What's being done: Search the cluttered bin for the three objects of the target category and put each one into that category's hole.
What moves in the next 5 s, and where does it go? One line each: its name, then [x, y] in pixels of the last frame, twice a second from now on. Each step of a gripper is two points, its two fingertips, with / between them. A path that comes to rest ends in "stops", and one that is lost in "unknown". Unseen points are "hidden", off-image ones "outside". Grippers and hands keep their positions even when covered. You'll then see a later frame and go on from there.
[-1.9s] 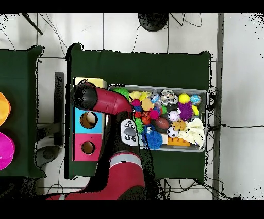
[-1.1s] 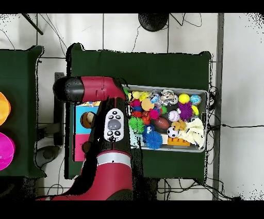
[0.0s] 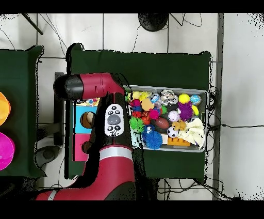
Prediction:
gripper: [92, 87]/[92, 87] [90, 89]/[95, 91] [90, 89]/[95, 91] [90, 89]/[95, 91] [90, 89]/[95, 91] [90, 89]/[95, 91] [90, 89]/[95, 91] [88, 88]/[94, 90] [82, 73]/[90, 76] [72, 62]/[82, 66] [63, 70]/[73, 73]

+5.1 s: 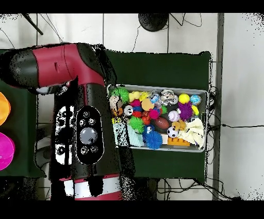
gripper: [64, 73]/[74, 76] [70, 81]/[79, 84] [75, 92]/[84, 95] [77, 96]/[85, 99] [76, 95]/[85, 97] [77, 91]/[86, 93] [78, 90]/[87, 93] [79, 91]/[88, 93] [81, 92]/[90, 94] [87, 97]/[95, 100] [91, 101]/[99, 104]

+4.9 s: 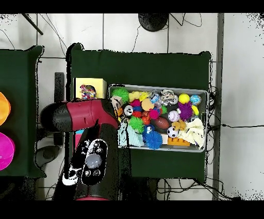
gripper: [91, 102]/[99, 104] [89, 96]/[97, 99] [88, 95]/[96, 98] [89, 95]/[94, 97] [91, 96]/[91, 96] [90, 95]/[90, 95] [91, 92]/[91, 92] [89, 88]/[89, 88] [89, 88]/[89, 88] [89, 88]/[91, 89] [89, 89]/[92, 90]

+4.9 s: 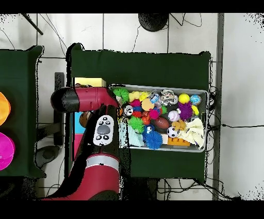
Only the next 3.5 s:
gripper: [89, 89]/[91, 90] [89, 92]/[92, 94] [88, 92]/[93, 95] [86, 91]/[92, 94] [83, 89]/[90, 92] [79, 85]/[87, 89] [78, 75]/[87, 79] [81, 65]/[90, 69]

